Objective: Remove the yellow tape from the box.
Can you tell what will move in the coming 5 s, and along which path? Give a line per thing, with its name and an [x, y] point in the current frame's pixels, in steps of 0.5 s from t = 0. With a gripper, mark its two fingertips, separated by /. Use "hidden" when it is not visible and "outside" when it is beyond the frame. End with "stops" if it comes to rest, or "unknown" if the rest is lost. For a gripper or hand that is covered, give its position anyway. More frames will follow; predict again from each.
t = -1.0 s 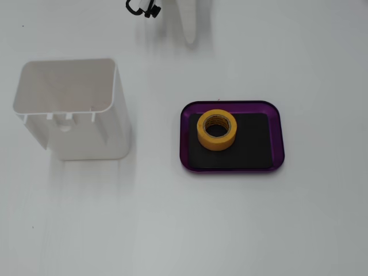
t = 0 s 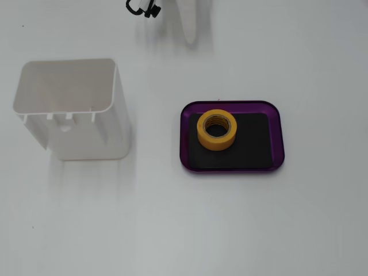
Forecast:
yellow tape roll: [217, 130] [217, 130] [217, 130] [217, 130] [217, 130] [217, 130] [217, 130] [217, 125] [218, 110] [218, 80] [206, 55]
white robot gripper: [190, 43]/[190, 40] [191, 44]/[190, 40] [192, 36]/[192, 39] [197, 12]/[197, 34] [217, 116]/[214, 92] [223, 122]/[219, 102] [221, 127]/[218, 108] [218, 123]/[217, 111] [218, 107]/[217, 99] [216, 79]/[216, 72] [205, 55]/[205, 49]

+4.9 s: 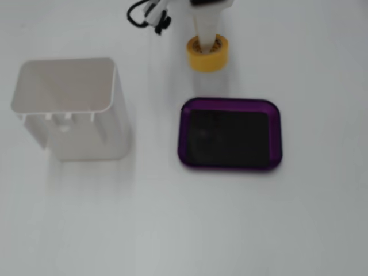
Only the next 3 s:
yellow tape roll: [207, 53] [203, 62] [203, 70] stops
white robot gripper: [206, 53]/[206, 47] [202, 63]/[202, 56] [204, 65]/[202, 53] outside [200, 14]/[199, 30] [196, 48]/[196, 40] [197, 43]/[196, 39]

